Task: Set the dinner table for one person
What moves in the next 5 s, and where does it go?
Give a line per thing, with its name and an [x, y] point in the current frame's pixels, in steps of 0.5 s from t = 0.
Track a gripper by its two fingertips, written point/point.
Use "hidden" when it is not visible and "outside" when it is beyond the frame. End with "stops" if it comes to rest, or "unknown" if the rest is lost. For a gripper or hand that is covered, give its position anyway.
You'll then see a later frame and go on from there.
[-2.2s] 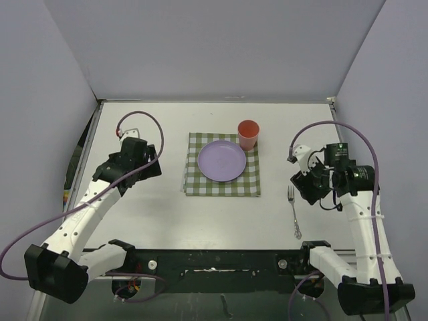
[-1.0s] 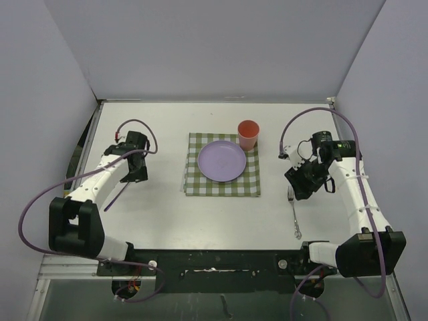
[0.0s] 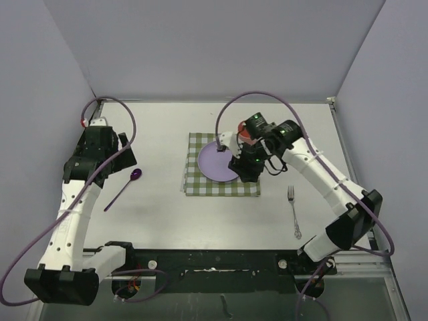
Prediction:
robot's left gripper: [103, 169]/[130, 160] [132, 182]/[157, 177] [164, 174]/[188, 176] [169, 175]/[192, 178] [163, 179]/[187, 182] [160, 178]/[185, 180] [158, 173]/[182, 173] [156, 181]/[180, 179] [157, 183]/[180, 181] [159, 182]/[183, 180] [160, 181]/[183, 179]
robot's right gripper: [242, 181]/[245, 170] [286, 177]/[294, 167] [299, 210]/[307, 200] [296, 221]/[304, 213] [296, 224]/[301, 218] [302, 192]/[309, 183] [303, 225]/[302, 211] [281, 204]/[284, 193] [295, 210]/[300, 199] [301, 228]/[305, 217] [299, 223]/[300, 215]

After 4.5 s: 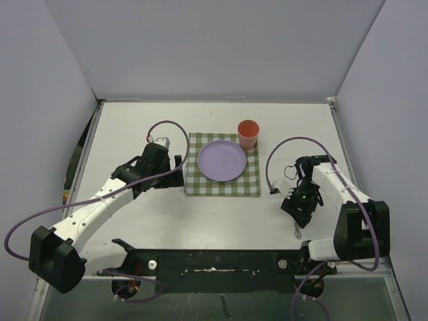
robot's left gripper: [160, 182]/[183, 181] [160, 181]/[183, 179] [160, 181]/[183, 179] [159, 182]/[182, 180] [156, 181]/[180, 179] [103, 186]/[128, 178] [120, 185]/[140, 177] [228, 180]/[246, 187] [274, 200]/[288, 214] [295, 214]/[308, 226] [280, 205]/[297, 212]
robot's right gripper: [301, 228]/[305, 218] [298, 223]/[300, 215] [299, 227]/[300, 221] [284, 211]/[285, 205] [295, 193]/[297, 184] [303, 182]/[307, 172] [308, 181]/[313, 172] [316, 169]/[324, 162] [324, 169]/[332, 165] [334, 170]/[341, 168] [329, 168]/[336, 165]

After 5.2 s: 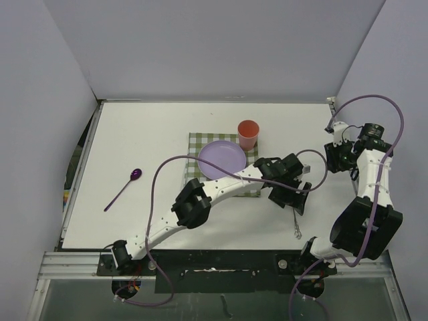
robot's left gripper: [285, 207]/[302, 214] [288, 217]/[292, 218] [285, 214]/[294, 217] [293, 211]/[302, 211] [295, 212]/[296, 212] [255, 207]/[258, 208] [221, 187]/[226, 188] [189, 166]/[195, 166] [173, 160]/[179, 160] [172, 161]/[178, 161] [161, 162]/[181, 161]
robot's right gripper: [327, 168]/[333, 165] [323, 166]/[328, 164] [320, 169]/[324, 166] [313, 174]/[316, 172] [311, 177]/[314, 175] [311, 200]/[313, 196] [314, 224]/[314, 221] [310, 203]/[310, 201] [303, 206]/[302, 204] [279, 191]/[278, 189] [286, 184]/[291, 158]

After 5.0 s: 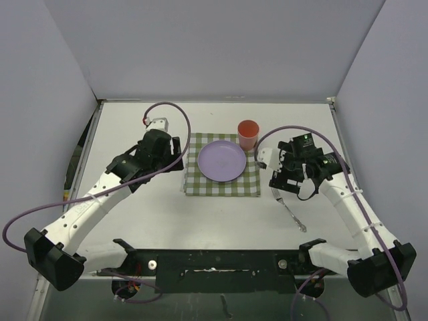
robot's left gripper: [160, 162]/[180, 160] [138, 149]/[167, 148] [149, 150]/[176, 152] [151, 157]/[177, 158] [157, 158]/[182, 160] [165, 159]/[189, 162] [168, 161]/[192, 164] [163, 164]/[188, 166] [161, 166]/[185, 168] stops
robot's right gripper: [286, 184]/[292, 158] [296, 187]/[297, 186] [297, 205]/[298, 202] [295, 220]/[299, 202] [289, 193]/[295, 177] [295, 213]/[300, 199] [280, 217]/[284, 203] [284, 219]/[289, 207] [282, 219]/[289, 208] [285, 217]/[290, 208] [287, 212]/[288, 211]

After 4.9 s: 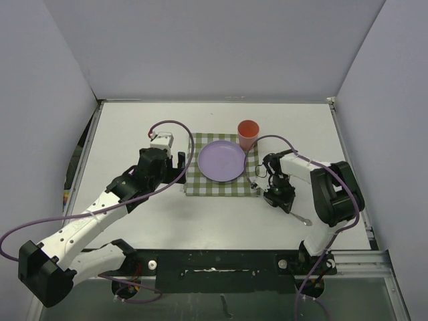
silver fork: [286, 210] [288, 201] [260, 184] [220, 168] [202, 186] [190, 207] [189, 199] stops
robot's left gripper: [160, 166]/[185, 169] [163, 167]/[188, 169] [165, 165]/[190, 167] [143, 174]/[169, 172] [147, 182]/[171, 180] [147, 184]/[170, 182] [147, 184]/[171, 183] [150, 183]/[173, 183] [160, 183]/[175, 183] [196, 187]/[210, 192] [186, 216]/[199, 214]
robot's right gripper: [287, 212]/[288, 211] [289, 207]/[290, 205] [281, 186]/[281, 185] [224, 173]/[224, 171] [191, 174]/[191, 173] [192, 208]/[192, 207] [190, 193]/[191, 192] [192, 194]/[194, 188] [209, 158]/[211, 150] [278, 155]/[283, 148] [289, 149]/[294, 142]

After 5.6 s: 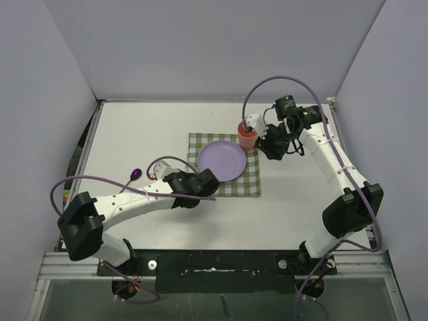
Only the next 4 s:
silver fork: [189, 196] [189, 196] [189, 196] [189, 196] [189, 196] [187, 196] [182, 197] [180, 184] [187, 165]
robot's left gripper: [192, 181]/[193, 179] [183, 188]/[188, 177] [184, 203]/[189, 193] [185, 204]/[190, 194] [184, 202]/[188, 192] [186, 194]/[186, 193] [175, 199]/[176, 198] [165, 178]/[166, 177] [187, 160]/[188, 160]
robot's right gripper: [269, 158]/[272, 149] [272, 160]/[274, 151] [272, 162]/[274, 153] [270, 162]/[272, 154] [271, 162]/[273, 155] [271, 165]/[273, 158] [272, 169]/[273, 162] [272, 171]/[274, 164] [274, 168]/[276, 161]

